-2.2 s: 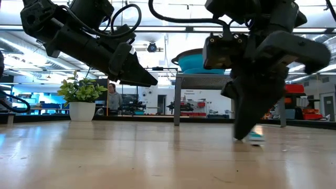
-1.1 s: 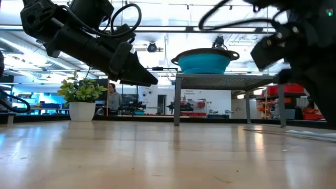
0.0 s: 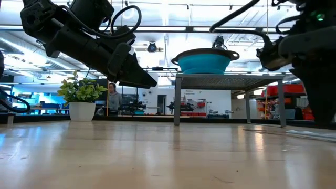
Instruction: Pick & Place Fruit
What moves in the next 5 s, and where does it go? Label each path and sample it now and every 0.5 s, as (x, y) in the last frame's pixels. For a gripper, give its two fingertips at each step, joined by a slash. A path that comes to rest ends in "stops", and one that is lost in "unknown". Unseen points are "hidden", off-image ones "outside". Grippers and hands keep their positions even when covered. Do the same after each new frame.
knife with pale handle: (296, 134) (296, 134) (296, 134) (289, 134) (288, 119) (290, 81) (289, 52) (275, 56) (262, 59) (255, 64) (250, 69)
robot's right gripper: (320, 122)/(325, 122) (323, 135)/(328, 135) (322, 141)/(328, 141) (324, 142)/(326, 142) (297, 122)/(299, 121) (315, 77)/(317, 78) (308, 49)/(311, 50) (286, 56)/(289, 56) (263, 59)/(266, 59) (250, 63)/(252, 64) (245, 73)/(247, 74)

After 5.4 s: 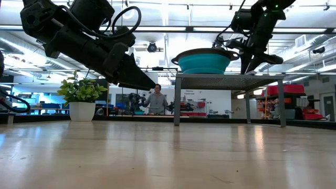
robot's right gripper: (242, 77)/(245, 77) (243, 77)/(246, 78) (245, 75)/(248, 75) (246, 77)/(250, 78) (245, 76)/(248, 77) (244, 76)/(249, 78) (244, 76)/(251, 78) (244, 75)/(251, 77) (242, 74)/(250, 76) (244, 67)/(252, 70) (247, 54)/(253, 58)

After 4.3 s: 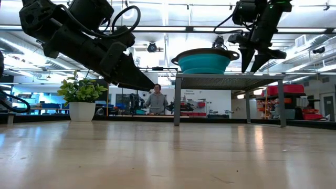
robot's left gripper: (150, 89)/(154, 87) (150, 89)/(154, 87) (149, 89)/(154, 87) (157, 75)/(162, 68) (164, 33)/(168, 17) (154, 24)/(155, 20) (139, 31)/(139, 31) (113, 29)/(113, 29) (98, 31)/(98, 31) (87, 30)/(87, 30) (89, 38)/(89, 38)
robot's right gripper: (243, 73)/(250, 75) (247, 58)/(254, 62) (247, 47)/(253, 53) (242, 44)/(244, 50) (221, 26)/(221, 31) (214, 30)/(214, 33) (224, 37)/(224, 38) (245, 38)/(245, 39) (254, 50)/(254, 50) (258, 56)/(258, 56) (259, 46)/(259, 46)

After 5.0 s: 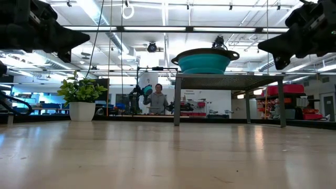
robot's left gripper: (89, 38)/(89, 38) (89, 39)/(89, 39) (89, 42)/(89, 40) (89, 43)/(89, 42) (84, 32)/(83, 31) stops
robot's right gripper: (259, 46)/(259, 46) (260, 37)/(260, 37) (269, 32)/(269, 32) (269, 48)/(269, 48) stops

